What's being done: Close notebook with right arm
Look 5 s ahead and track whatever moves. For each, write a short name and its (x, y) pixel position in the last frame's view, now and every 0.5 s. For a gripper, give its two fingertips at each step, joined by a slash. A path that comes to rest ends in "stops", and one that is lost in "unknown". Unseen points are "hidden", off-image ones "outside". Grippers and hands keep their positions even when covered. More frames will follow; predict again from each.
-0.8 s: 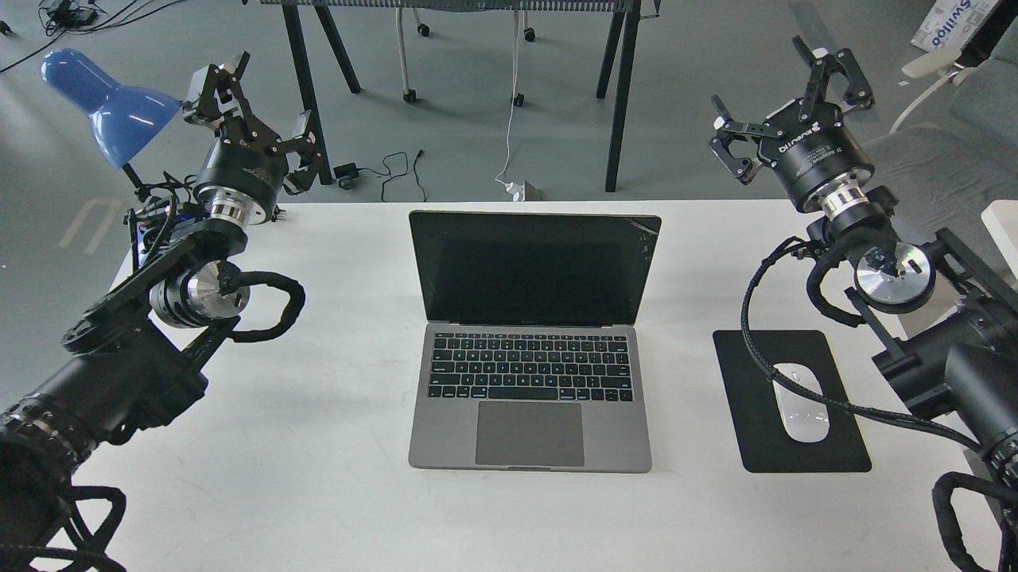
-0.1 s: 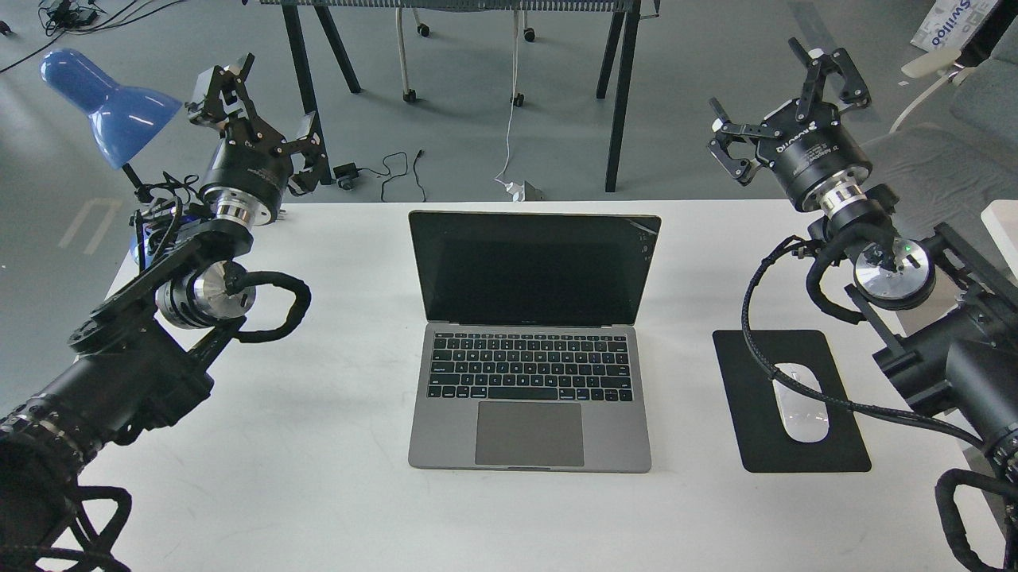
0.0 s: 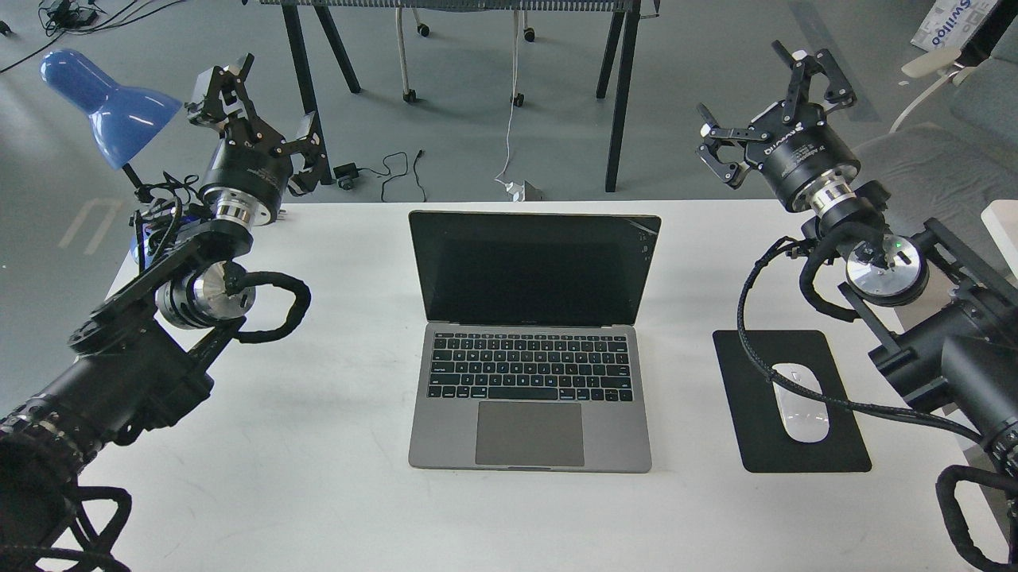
grey laptop: (533, 340) (533, 340) (533, 340) (533, 340) (533, 340) (533, 341) (533, 341) (533, 343) (532, 357) (531, 372) (531, 396)
robot's right gripper: (768, 43)/(699, 102) (676, 34)/(644, 112) (654, 56)/(652, 128) (612, 93)/(632, 153) (600, 119)/(624, 176) (588, 145)/(617, 199) (582, 133)/(612, 187) (580, 137)/(614, 190) (549, 176)/(588, 223) (525, 229)/(569, 269) (501, 289)/(548, 325)

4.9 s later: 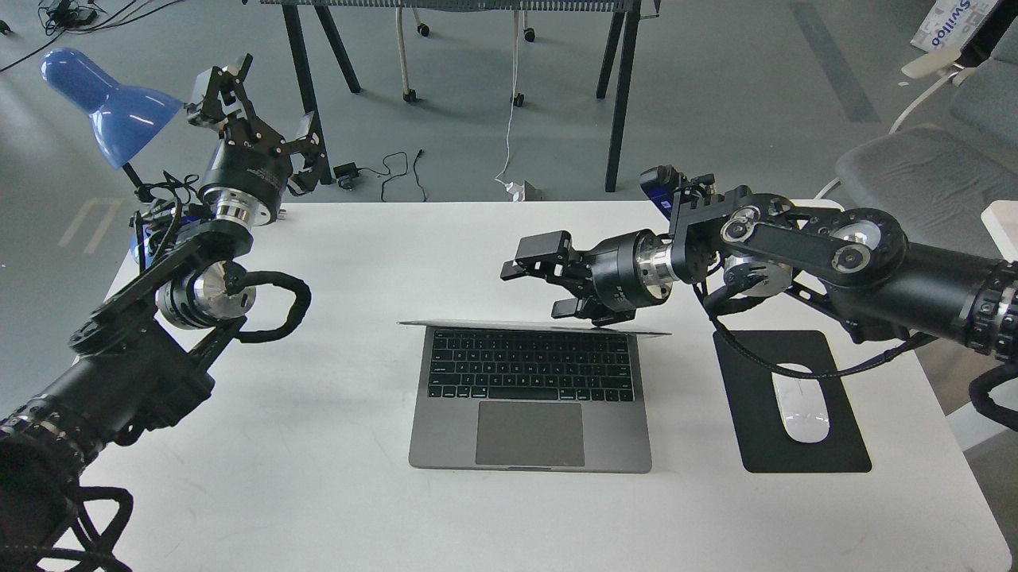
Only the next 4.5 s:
robot's right gripper: (506, 275)/(553, 312) (497, 348)/(546, 380) (509, 382)/(558, 412) (515, 392)/(564, 421) (497, 291)/(541, 328) (549, 49)/(550, 125) outside/(641, 43) outside/(665, 48) outside/(678, 39) (723, 18)/(650, 69)

